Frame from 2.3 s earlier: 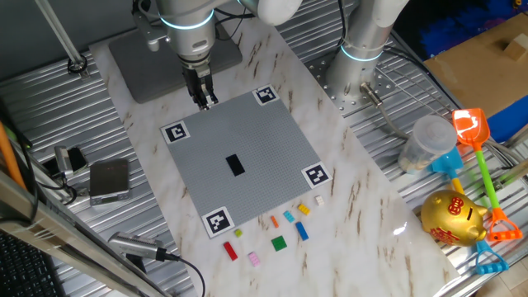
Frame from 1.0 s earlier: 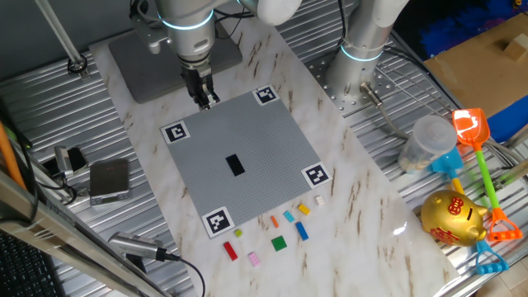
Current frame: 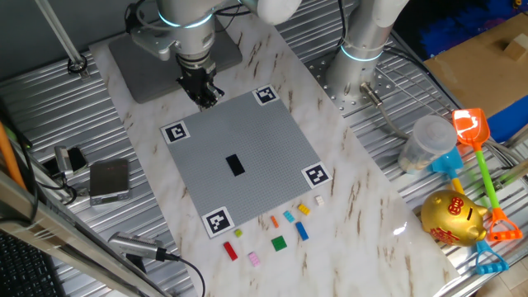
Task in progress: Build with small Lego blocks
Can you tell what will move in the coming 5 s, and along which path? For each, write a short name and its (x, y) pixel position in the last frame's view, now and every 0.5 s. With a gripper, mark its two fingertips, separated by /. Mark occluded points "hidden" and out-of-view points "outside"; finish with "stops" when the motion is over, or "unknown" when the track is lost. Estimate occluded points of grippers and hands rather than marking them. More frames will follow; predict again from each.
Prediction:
gripper: (204, 109)/(204, 109) (204, 109)/(204, 109) (204, 109)/(204, 109) (204, 109)/(204, 109) (205, 110)/(205, 110) (215, 123)/(215, 123) (230, 145)/(230, 145) (236, 154)/(236, 154) (236, 153)/(236, 153) (236, 153)/(236, 153) (243, 162)/(243, 162)

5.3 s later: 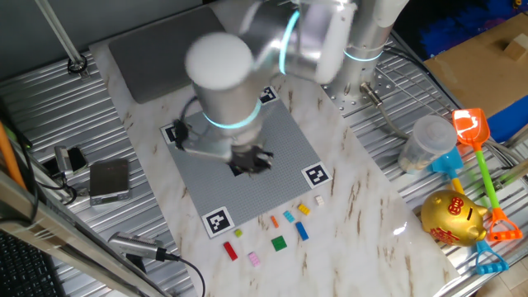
gripper: (252, 174)/(252, 174) (266, 192)/(266, 192) (269, 194)/(269, 194) (268, 195)/(268, 195) (271, 198)/(271, 198) (281, 220)/(281, 220) (294, 232)/(294, 232) (295, 233)/(295, 233) (295, 233)/(295, 233) (300, 241)/(300, 241) (305, 239)/(305, 239)

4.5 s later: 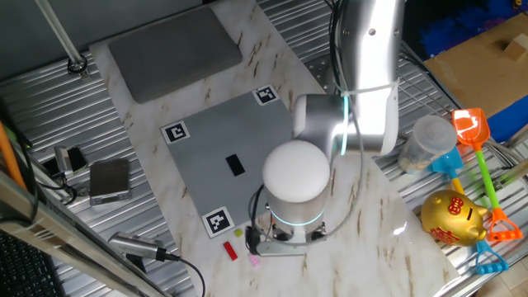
gripper: (300, 241)/(300, 241) (305, 239)/(305, 239) (305, 235)/(305, 235) (305, 235)/(305, 235) (305, 236)/(305, 236) (305, 236)/(305, 236) (305, 235)/(305, 235) (307, 232)/(307, 232) (307, 232)/(307, 232) (305, 228)/(305, 228) (305, 228)/(303, 228)

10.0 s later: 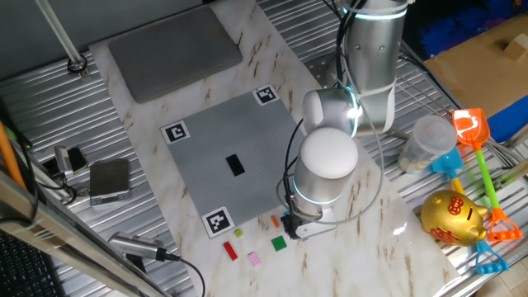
dark blue Lego brick: (303, 231) (303, 231) (302, 230) (301, 224) (286, 206) (277, 194) (271, 186) (267, 183) (256, 175) (241, 165) (240, 164)
gripper: (304, 229)/(298, 231) (303, 229)/(299, 230) (303, 229)/(299, 230) (303, 223)/(298, 223) (289, 207)/(284, 207) (272, 184)/(268, 185) (270, 182)/(265, 183) (270, 183)/(265, 182) (255, 173)/(250, 173) (240, 161)/(235, 161) (242, 162)/(237, 161)

